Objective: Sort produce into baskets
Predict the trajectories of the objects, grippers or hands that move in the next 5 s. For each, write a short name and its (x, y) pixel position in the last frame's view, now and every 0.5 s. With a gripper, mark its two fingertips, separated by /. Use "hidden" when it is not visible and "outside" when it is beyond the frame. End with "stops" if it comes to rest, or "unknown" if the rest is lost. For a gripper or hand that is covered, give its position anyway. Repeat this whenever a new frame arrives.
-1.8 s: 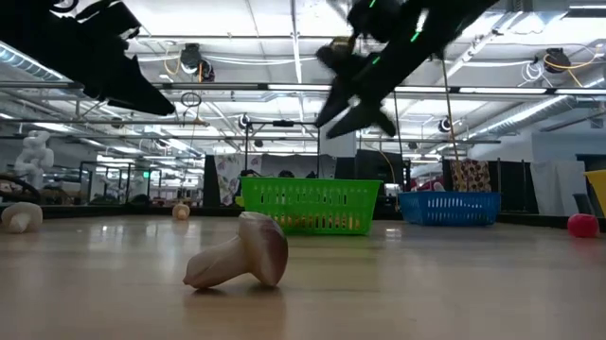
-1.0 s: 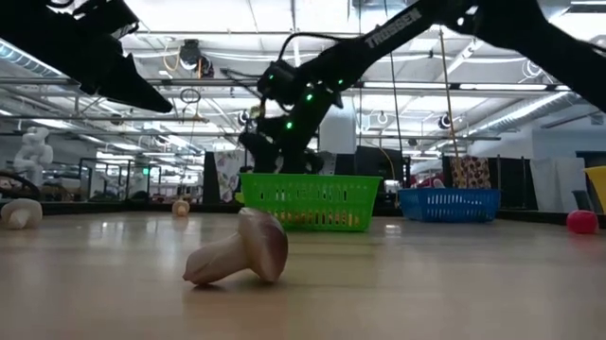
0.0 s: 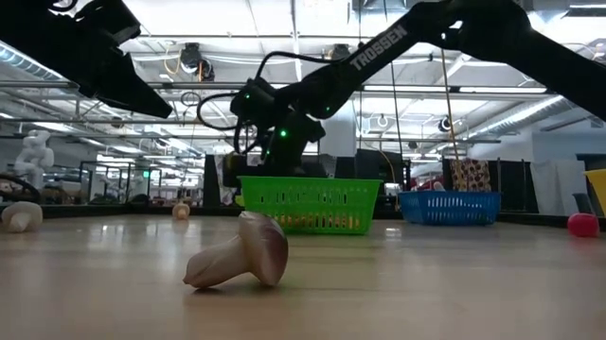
robot's right gripper: (255, 198)/(276, 199) (256, 207)/(277, 209) (259, 219)/(272, 219) (232, 188)/(234, 189) (252, 193)/(262, 194) (244, 194)/(261, 194) (247, 200)/(260, 199) (246, 201)/(255, 201) (246, 178)/(258, 178) (236, 182)/(255, 183) (240, 176)/(262, 176)

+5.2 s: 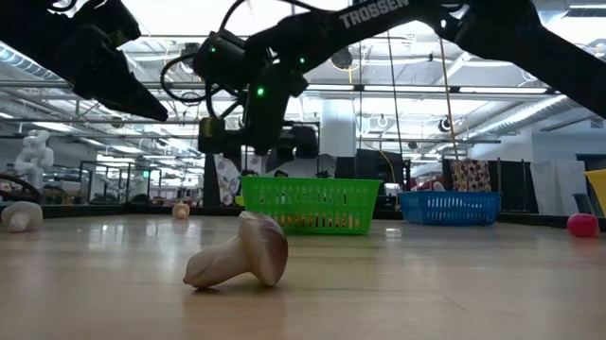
robot's left gripper: (167, 118)/(165, 113) (167, 118)/(166, 112) (167, 118)/(166, 112) (168, 117)/(167, 111) (171, 112)/(170, 106) (170, 114)/(168, 109) (170, 114)/(168, 107) (167, 126)/(173, 121) (172, 143)/(184, 141) (231, 178)/(246, 170) (239, 196)/(255, 194)
robot's right gripper: (244, 167)/(267, 168) (250, 201)/(271, 206) (245, 211)/(266, 216) (248, 211)/(268, 216) (253, 217)/(266, 219) (250, 213)/(251, 213) (237, 142)/(237, 142) (269, 166)/(269, 166) (274, 143)/(274, 143) (319, 98)/(319, 98) (326, 94)/(326, 94)

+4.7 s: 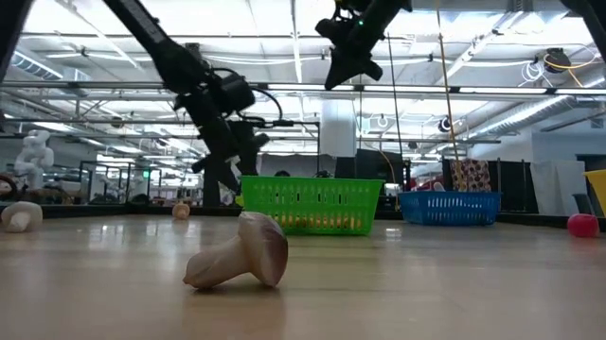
small beige mushroom: hidden hidden hidden hidden hidden hidden (179, 99) (175, 92) (179, 78) (184, 66) (183, 64)
robot's left gripper: (239, 193)/(256, 188) (241, 193)/(257, 192) (240, 218)/(256, 219) (244, 215)/(259, 216) (245, 215)/(249, 215) (204, 150)/(205, 146) (182, 107)/(178, 97) (177, 96)/(171, 85) (178, 71)/(171, 59) (189, 70)/(182, 58) (191, 70)/(180, 51)
robot's right gripper: (325, 89)/(325, 89) (325, 92)/(325, 92) (326, 93)/(326, 93) (327, 94)/(327, 94) (336, 100)/(336, 100) (325, 94)/(325, 94) (216, 46)/(216, 46) (195, 67)/(203, 69) (181, 50)/(195, 57) (183, 52)/(194, 57) (190, 58)/(191, 58)

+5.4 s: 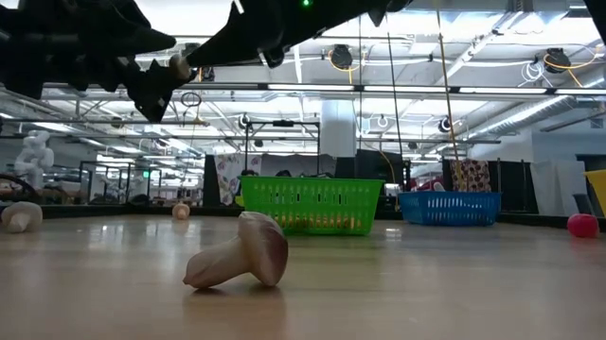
robot's left gripper: (192, 72)/(170, 40) (188, 101)/(168, 72) (194, 99)/(176, 74) (200, 81)/(182, 56) (199, 83)/(182, 58) (196, 96)/(180, 71) (161, 142)/(136, 117) (83, 166)/(41, 155) (72, 203)/(32, 209) (114, 156)/(93, 156) (142, 45)/(145, 24)
robot's right gripper: (196, 63)/(196, 63) (256, 56)/(256, 56) outside outside outside outside outside/(582, 7) outside outside outside (101, 111)/(123, 119)

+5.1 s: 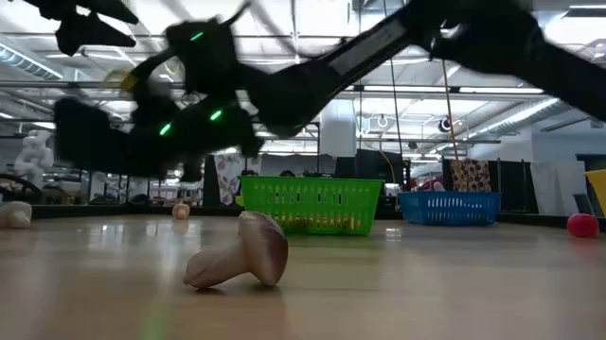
green plastic basket: (311, 205) (329, 205) (339, 205) (348, 206) stops
white button mushroom: (14, 215) (14, 215) (13, 215) hidden hidden (14, 215) (23, 215) (30, 214) stops
robot's left gripper: (139, 45)/(141, 23) (134, 56)/(136, 38) (136, 56)/(138, 38) (137, 56)/(140, 39) (137, 59)/(140, 44) (139, 60)/(142, 46) (139, 60)/(142, 46) (129, 73)/(131, 57) (64, 148)/(47, 143) (23, 192)/outside (50, 209)/(20, 223)
robot's right gripper: (78, 157)/(100, 162) (32, 185)/(59, 190) (24, 198)/(52, 202) (22, 210)/(50, 212) (29, 241)/(55, 239) (36, 254)/(52, 252) (39, 252)/(39, 252) (77, 193)/(77, 193) (154, 124)/(154, 124) (141, 130)/(141, 130) (130, 131)/(130, 131)

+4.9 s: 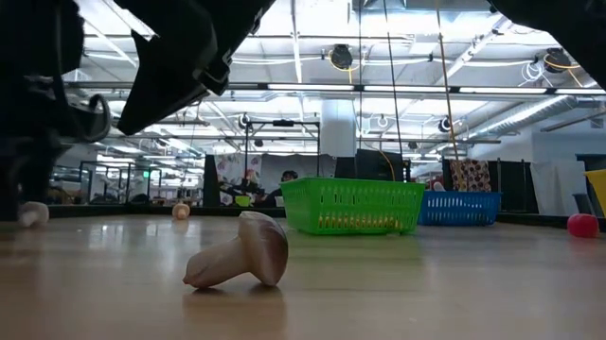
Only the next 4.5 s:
white button mushroom: (32, 214) (36, 214) (36, 214) (46, 211) (99, 161) (168, 22) (193, 47) (203, 58) (209, 63) (209, 65)
robot's left gripper: (33, 204)/(3, 218) (57, 211)/(31, 225) (55, 211)/(35, 224) (41, 223)/(32, 228) (114, 182)/(104, 180) (187, 3)/outside (220, 59)/(206, 48) (218, 57)/(203, 46) (223, 62)/(211, 51) (224, 63)/(212, 52)
robot's right gripper: (129, 130)/(129, 130) (132, 133)/(132, 133) (131, 132)/(131, 132) (146, 142)/(146, 142) (248, 47)/(248, 47) outside outside/(223, 3) (211, 19)/(215, 19) (214, 37)/(217, 36) (218, 45)/(219, 45)

